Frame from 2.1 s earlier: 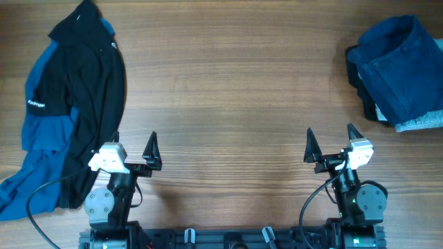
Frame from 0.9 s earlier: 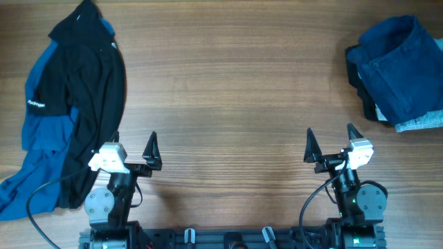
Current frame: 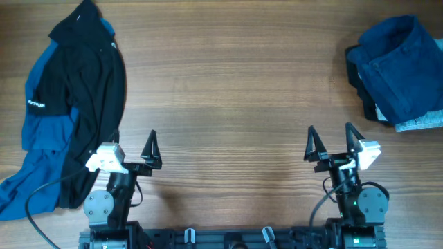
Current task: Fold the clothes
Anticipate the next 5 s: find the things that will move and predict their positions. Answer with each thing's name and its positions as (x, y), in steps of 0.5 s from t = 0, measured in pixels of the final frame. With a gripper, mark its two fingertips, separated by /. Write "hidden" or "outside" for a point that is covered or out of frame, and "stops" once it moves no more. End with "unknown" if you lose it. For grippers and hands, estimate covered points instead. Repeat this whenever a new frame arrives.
black polo shirt: (86, 95) (86, 95) (86, 95) (86, 95) (86, 95) (86, 95) (86, 95) (101, 94) (141, 81) (170, 59) (167, 55)
robot's left gripper: (118, 130)/(152, 131) (121, 129)/(152, 127) (125, 98)/(156, 87) (141, 101)/(167, 88) (59, 61)/(88, 41) (66, 75)/(89, 57) (78, 77)/(84, 73) (87, 40)/(88, 40) outside outside outside
robot's right gripper: (312, 128)/(346, 124) (303, 120)/(335, 109) (287, 71)/(314, 69) (266, 62)/(294, 56) (247, 70)/(278, 59) (249, 81)/(278, 72) (248, 82)/(278, 74) (248, 78)/(278, 72) (256, 84)/(286, 81) (223, 92)/(248, 75) (209, 100)/(225, 80)

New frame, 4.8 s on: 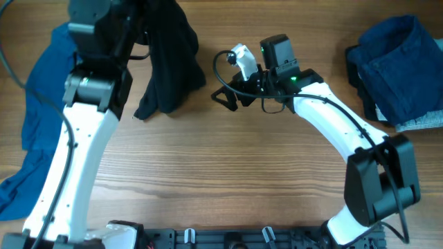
black polo shirt: (166, 55) (169, 55) (175, 58) (174, 73) (190, 103) (194, 104) stops
robot's left gripper: outside outside outside (128, 0)/(128, 0) (120, 44)/(126, 41) (158, 107)/(163, 106) (173, 121)/(185, 118) (168, 121)/(179, 119) (170, 94)/(170, 94) (160, 73)/(161, 73) (160, 73)/(161, 73)
robot's right gripper: (213, 98)/(232, 80) (204, 98)/(215, 78) (200, 94)/(210, 76) (218, 92)/(218, 91) (279, 81)/(280, 81) (271, 85)/(284, 82) (267, 86)/(287, 81) (267, 86)/(288, 80) (267, 86)/(288, 80) (263, 97)/(282, 94) (259, 111)/(274, 112)

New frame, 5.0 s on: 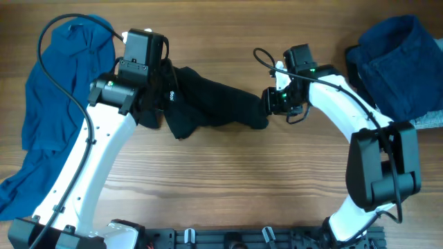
black polo shirt: (194, 102) (194, 101) (196, 94) (203, 86) (228, 113) (228, 135) (227, 130) (229, 110) (228, 102) (232, 101) (235, 101)
robot's left gripper: (160, 73)/(161, 73) (161, 74)/(161, 74) (152, 61)/(152, 61) (107, 55)/(108, 55) (116, 84)/(116, 84) (109, 98)/(109, 98) (93, 109)/(93, 109) (152, 42)/(152, 42) (179, 17)/(179, 17) (187, 27)/(190, 27) (176, 34)/(205, 33)
robot's right gripper: (259, 111)/(274, 112) (259, 113)/(265, 114) (293, 71)/(293, 71) (334, 45)/(335, 45) (369, 84)/(369, 84) (383, 107)/(384, 108) (381, 112)/(382, 112) (341, 59)/(341, 59) (305, 40)/(305, 40) (300, 38)/(300, 38) (283, 47)/(308, 51)

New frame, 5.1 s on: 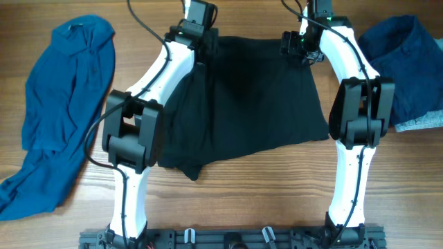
black polo shirt: (235, 101) (235, 101) (235, 101) (230, 98) (222, 93) (223, 95) (223, 95) (223, 95) (223, 95) (223, 93) (223, 88)
robot's left gripper: (183, 36)/(210, 38) (191, 40)/(205, 42) (197, 49)/(205, 50) (172, 22)/(172, 22) (122, 5)/outside (120, 55)/(156, 45) (122, 97)/(161, 82) (173, 159)/(203, 149) (180, 170)/(196, 163) (187, 143)/(187, 143) (160, 130)/(189, 121)
robot's right gripper: (281, 50)/(306, 54) (281, 53)/(305, 57) (281, 53)/(305, 57) (281, 53)/(305, 57) (280, 53)/(305, 57) (287, 52)/(318, 58) (323, 66)/(362, 77) (309, 105)/(342, 117) (301, 112)/(331, 124) stops

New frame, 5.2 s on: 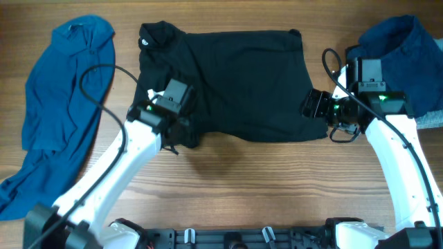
robot's left gripper: (161, 138)/(187, 132) (175, 152)/(196, 150) (182, 140)/(195, 139) (179, 130)/(187, 131) (174, 141)/(193, 141) (176, 163)/(195, 154) (162, 154)/(176, 142) (168, 142)/(168, 142) (155, 153)/(156, 153) (150, 133)/(173, 115) (142, 127)/(175, 113)
robot's right gripper: (301, 108)/(331, 119) (301, 105)/(331, 116) (301, 105)/(331, 116) (300, 103)/(329, 114) (300, 104)/(329, 115) (300, 102)/(329, 112) (299, 103)/(329, 113) (299, 103)/(328, 113) (298, 102)/(327, 112) (296, 101)/(325, 111) (296, 100)/(325, 109)

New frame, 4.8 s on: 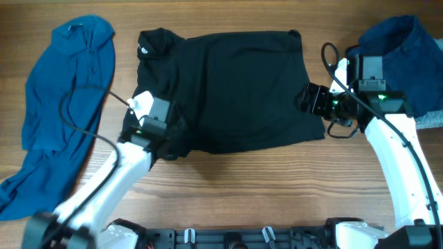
robot's left gripper: (144, 132)/(174, 117) (149, 151)/(178, 140) (158, 161)/(183, 153) (170, 153)/(170, 153) (169, 142)/(169, 142) stops
robot's right gripper: (296, 100)/(325, 110) (296, 98)/(325, 108) (296, 98)/(325, 107) (296, 98)/(325, 107) (296, 98)/(325, 107) (300, 111)/(329, 122) (303, 129)/(326, 138) (306, 135)/(317, 141) (308, 136)/(312, 137) (303, 134)/(317, 141) (313, 138)/(313, 138)

